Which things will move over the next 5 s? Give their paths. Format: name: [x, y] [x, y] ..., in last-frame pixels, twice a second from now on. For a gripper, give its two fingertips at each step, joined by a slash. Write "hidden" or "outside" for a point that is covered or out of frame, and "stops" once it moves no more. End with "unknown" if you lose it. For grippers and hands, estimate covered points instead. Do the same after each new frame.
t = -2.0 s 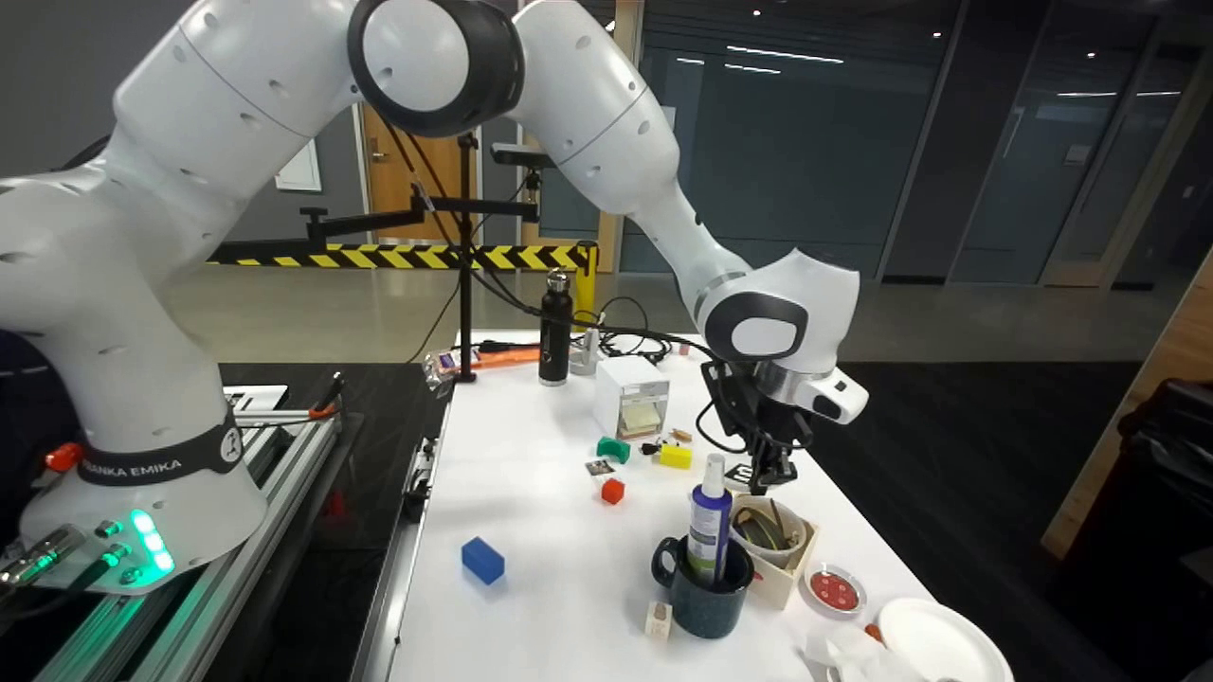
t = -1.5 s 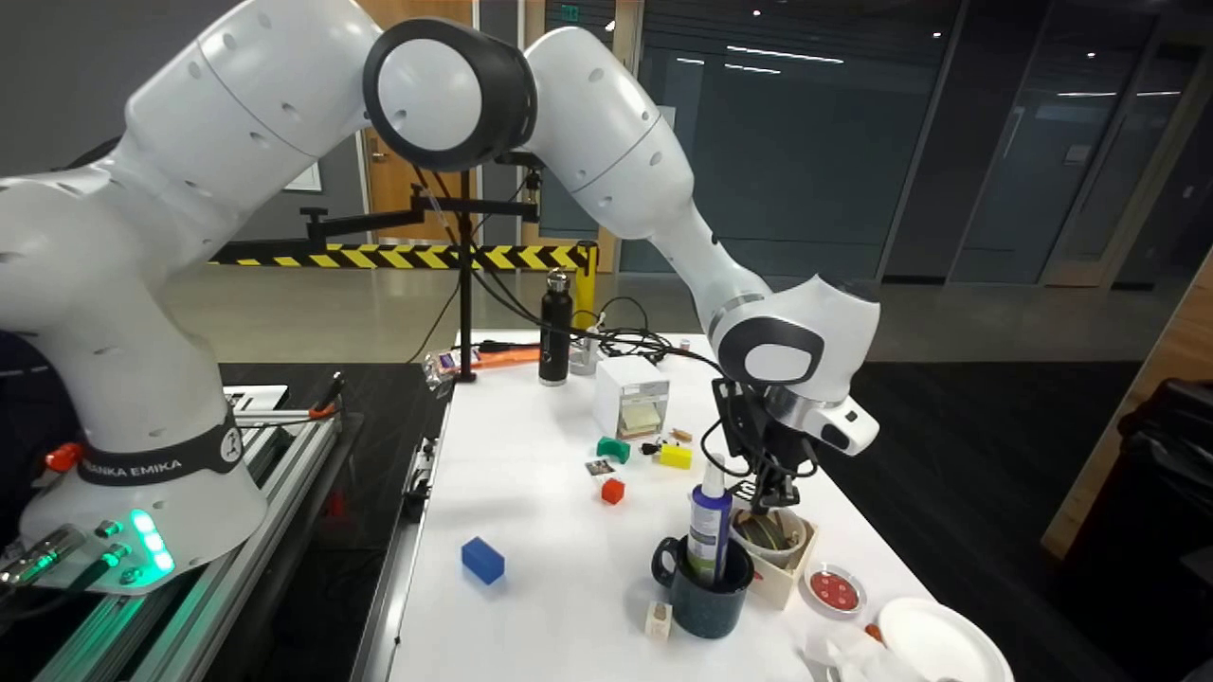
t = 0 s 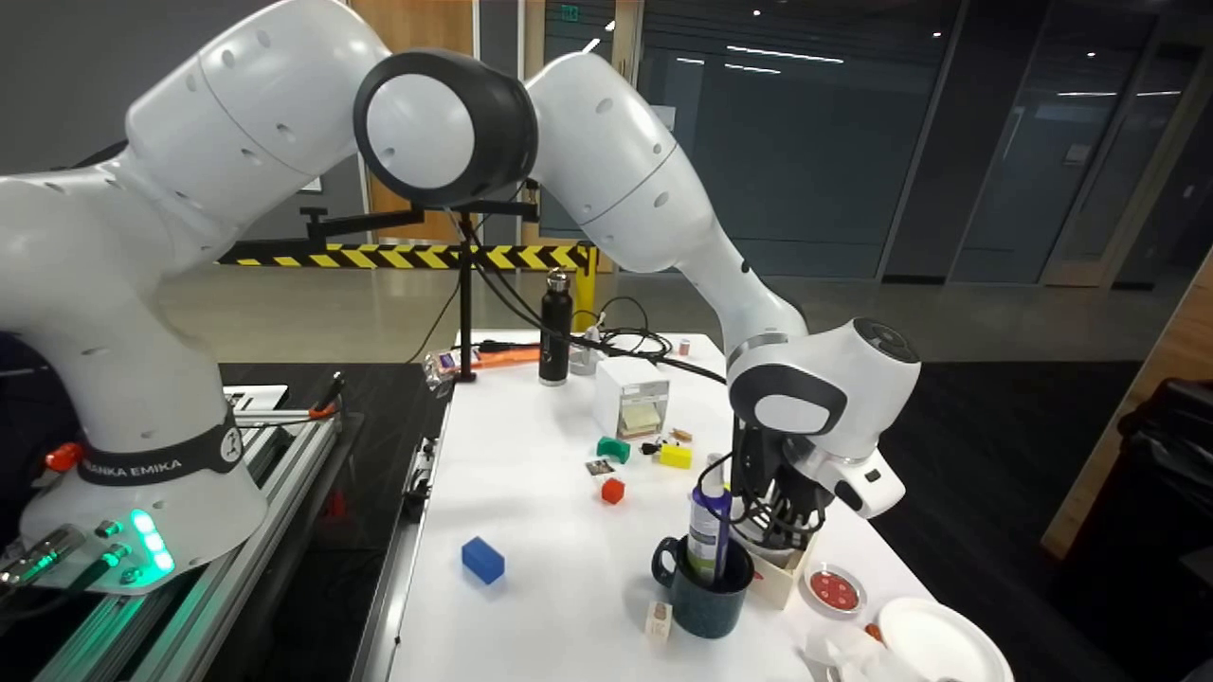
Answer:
gripper: [770, 547]/[770, 544] [769, 550]/[769, 546] [771, 554]/[771, 551] [770, 554]/[770, 550] [766, 556]/[766, 545] [761, 572]/[762, 533] [769, 568]/[770, 516] [788, 537]/[784, 487] [794, 497]/[781, 453] [755, 491]/[744, 460] [744, 484]/[740, 474]

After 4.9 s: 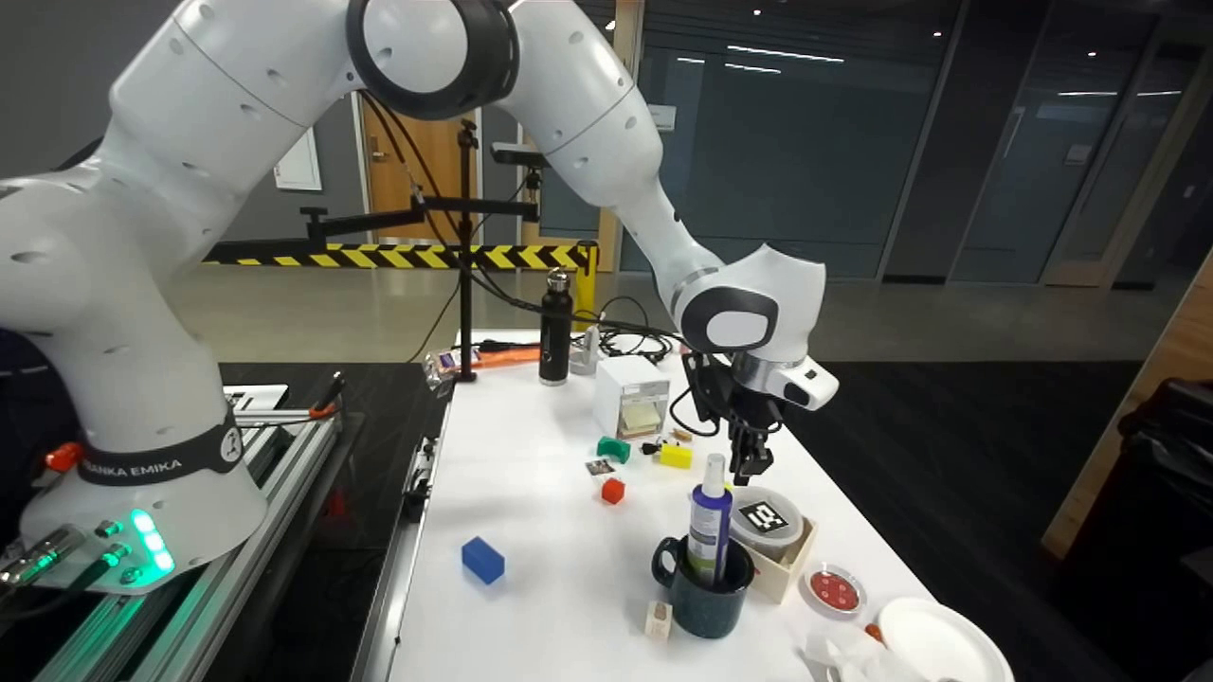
gray round lid with black-and-white tag: [764, 517] [764, 517] [764, 517] [774, 518] [781, 519] [781, 519] [773, 517] [761, 511] [744, 498] [735, 490] [734, 489]
light wooden box: [766, 548] [766, 548] [766, 548] [771, 550] [775, 551] [775, 551] [766, 546] [752, 536] [732, 520] [723, 512] [722, 510]
round plastic container: [764, 534] [764, 534] [764, 534] [773, 535] [779, 536] [779, 536] [771, 533] [759, 525] [742, 511] [733, 503] [732, 502]
small yellow block: hidden hidden hidden hidden [705, 493] [705, 493] [705, 493] [704, 489] [698, 477] [692, 467] [692, 466]
gripper: [741, 485]/[737, 473] [751, 479]/[751, 479] [731, 494]/[731, 493] [726, 499]/[726, 499] [752, 491]/[752, 491] [793, 509]/[792, 508] [776, 525]/[776, 524] [757, 512]/[757, 512] [745, 501]/[745, 501] [733, 495]/[733, 494] [733, 489]/[733, 489]

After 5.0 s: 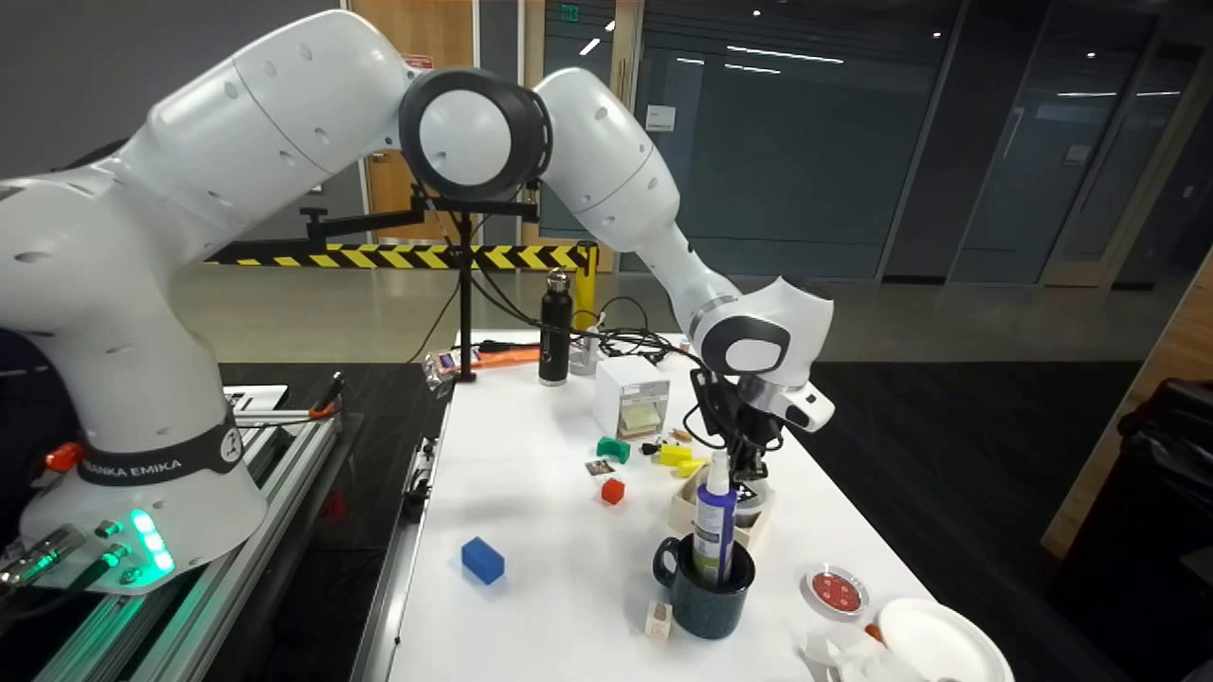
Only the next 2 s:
gripper: [733, 489]/[733, 489] [766, 455]/[766, 455] [780, 450]/[780, 449] [782, 439]/[782, 438] [785, 441]/[775, 428]

